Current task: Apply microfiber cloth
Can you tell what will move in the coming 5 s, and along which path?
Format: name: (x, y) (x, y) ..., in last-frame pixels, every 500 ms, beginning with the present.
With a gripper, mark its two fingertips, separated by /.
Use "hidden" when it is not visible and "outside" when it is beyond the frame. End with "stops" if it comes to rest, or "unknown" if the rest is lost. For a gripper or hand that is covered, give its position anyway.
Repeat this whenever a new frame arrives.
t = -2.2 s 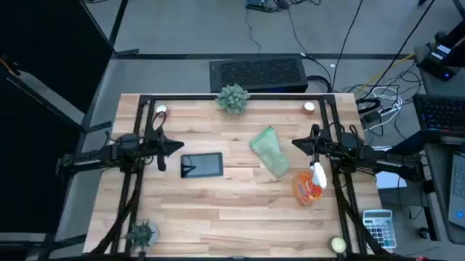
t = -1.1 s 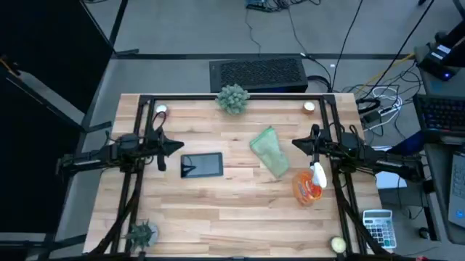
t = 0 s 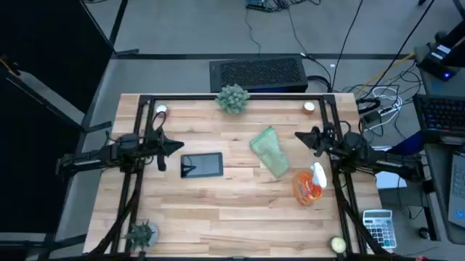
black tablet: (201, 165) (201, 165) (201, 165) (201, 165) (201, 165) (201, 165) (201, 165) (202, 164) (205, 163) (211, 161) (225, 156)
left gripper: (185, 144)/(185, 145) (185, 142)/(185, 144) (185, 145)/(185, 147) (186, 147)/(186, 148) (186, 150)/(186, 151) (182, 158)/(182, 159) (180, 165)/(180, 167) (186, 169)/(186, 170) (193, 169)/(193, 171) (196, 165)/(196, 167) (204, 152)/(203, 154)
right gripper: (294, 133)/(294, 134) (314, 109)/(314, 111) (270, 113)/(270, 114) (252, 119)/(252, 120) (237, 133)/(237, 135) (222, 154)/(222, 156) (220, 164)/(220, 168) (218, 166)/(217, 171) (216, 164)/(215, 168) (220, 160)/(220, 164) (233, 154)/(233, 158)

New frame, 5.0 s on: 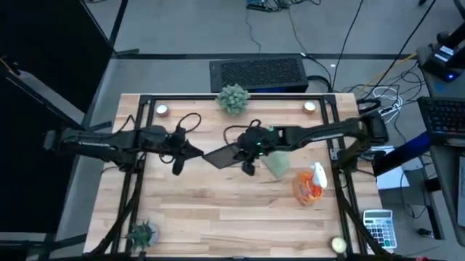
black tablet: (225, 156) (240, 152) (248, 156) (255, 159) (258, 157) (262, 162) (265, 168) (266, 169) (266, 169) (266, 171) (262, 183)
orange spray bottle: (309, 186) (309, 186) (309, 186) (309, 186) (309, 186) (309, 186) (305, 189) (305, 190) (304, 192) (298, 197) (294, 200)
left gripper: (204, 152)/(203, 154) (223, 149)/(222, 159) (245, 155)/(246, 168) (253, 159)/(256, 165) (254, 159)/(257, 163) (257, 165)/(260, 169) (260, 170)/(263, 174) (260, 171)/(263, 175) (261, 171)/(264, 176) (261, 173)/(264, 178) (257, 185)/(260, 189)
right gripper: (233, 154)/(233, 158) (249, 149)/(250, 154) (255, 152)/(257, 158) (266, 148)/(271, 160) (311, 144)/(314, 154) (314, 151)/(317, 158) (304, 159)/(307, 164) (307, 159)/(310, 164) (306, 164)/(309, 169) (295, 176)/(298, 180) (294, 176)/(297, 180)

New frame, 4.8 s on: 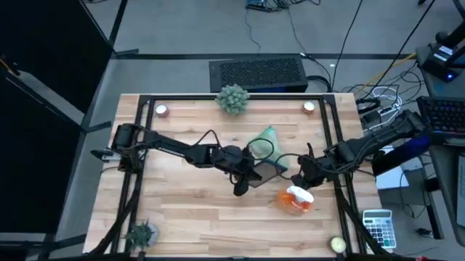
black tablet: (265, 173) (258, 199) (265, 212) (270, 212) (262, 212) (255, 209) (247, 198) (228, 179) (230, 168) (237, 161) (243, 154)
orange spray bottle: (295, 200) (293, 201) (291, 203) (283, 200) (276, 199) (268, 193) (260, 185) stops
left gripper: (260, 175)/(263, 179) (253, 200)/(255, 204) (261, 213)/(262, 217) (267, 213)/(269, 217) (259, 211)/(260, 214) (253, 207)/(253, 210) (244, 196)/(244, 199) (224, 178)/(224, 181) (225, 169)/(227, 172) (233, 162)/(235, 166) (240, 156)/(243, 161)
right gripper: (291, 178)/(294, 181) (300, 173)/(303, 179) (301, 181)/(304, 188) (292, 194)/(295, 200) (286, 192)/(289, 201) (278, 193)/(282, 203) (273, 194)/(275, 203) (276, 186)/(275, 195) (277, 177)/(274, 190) (276, 167)/(274, 185) (274, 160)/(272, 183)

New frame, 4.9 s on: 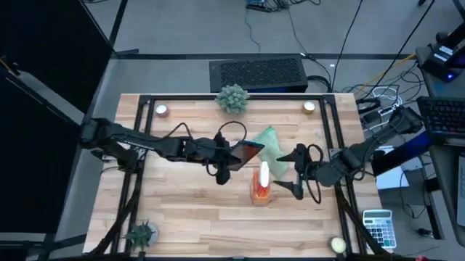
black tablet: (243, 154) (246, 153) (255, 149) (265, 152) (266, 151) (266, 150) (266, 152) (261, 151) (247, 148) (239, 152) (239, 154)
left gripper: (239, 157)/(242, 161) (242, 155)/(245, 159) (251, 152)/(254, 156) (261, 154)/(264, 159) (262, 154)/(265, 158) (262, 153)/(265, 157) (262, 155)/(265, 159) (258, 152)/(261, 157) (243, 150)/(246, 154) (235, 153)/(238, 158) (234, 156)/(237, 160)
right gripper: (276, 159)/(273, 182) (268, 163)/(265, 187) (263, 164)/(259, 188) (261, 165)/(259, 189) (262, 167)/(260, 187) (262, 169)/(261, 186) (266, 166)/(264, 186) (267, 167)/(268, 189) (269, 165)/(268, 186) (270, 169)/(270, 191) (271, 171)/(271, 192)

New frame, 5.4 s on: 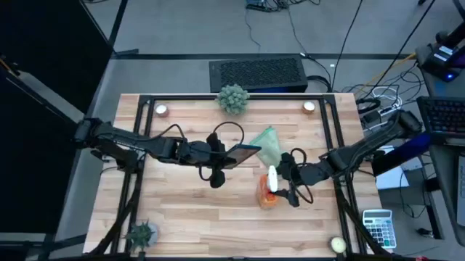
black tablet: (239, 156) (239, 156) (231, 148) (220, 133) (204, 126) (222, 165) (246, 192) (251, 194) (251, 195) (254, 190) (254, 184)
orange spray bottle: (268, 188) (272, 183) (258, 174) (232, 162) (220, 156) stops
green microfiber cloth: (270, 152) (270, 152) (270, 152) (270, 152) (270, 152) (270, 152) (270, 152) (275, 152) (281, 168) (280, 198) (264, 183)
left gripper: (235, 157)/(238, 162) (234, 158)/(237, 162) (228, 149)/(231, 153) (217, 134)/(220, 139) (208, 127)/(210, 131) (224, 167)/(226, 171) (244, 195)/(246, 199) (248, 198)/(251, 201) (248, 198)/(251, 201) (251, 194)/(254, 197) (252, 188)/(254, 191)
right gripper: (272, 171)/(271, 193) (280, 174)/(278, 193) (271, 168)/(267, 184) (251, 156)/(245, 169) (249, 147)/(243, 161) (264, 151)/(260, 166) (272, 157)/(270, 168) (275, 160)/(275, 165) (282, 172)/(282, 176) (282, 194)/(281, 198) (261, 181)/(260, 185)

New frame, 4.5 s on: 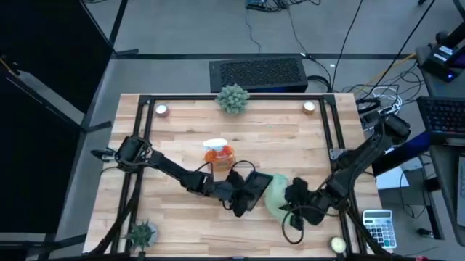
black tablet: (254, 190) (254, 184) (254, 186) (254, 187) (254, 186) (254, 186) (254, 186) (254, 186) (255, 184) (257, 180) (259, 176)
green microfiber cloth: (280, 198) (264, 183) (260, 186) (259, 181) (259, 177) (260, 177) (265, 177) (266, 180) (263, 189) (261, 195) (259, 201)
left gripper: (251, 194)/(254, 197) (252, 188)/(254, 191) (251, 190)/(254, 194) (251, 191)/(254, 194) (251, 190)/(254, 194) (251, 190)/(254, 193) (252, 190)/(254, 193) (252, 190)/(254, 193) (253, 188)/(255, 192) (255, 185)/(257, 188) (256, 181)/(259, 185)
right gripper: (282, 194)/(281, 198) (261, 181)/(260, 185) (257, 184)/(256, 188) (255, 180)/(254, 183) (255, 176)/(255, 180) (257, 178)/(256, 181) (262, 179)/(261, 182) (261, 183)/(261, 187) (258, 192)/(257, 196) (256, 199)/(256, 202) (254, 205)/(254, 209)

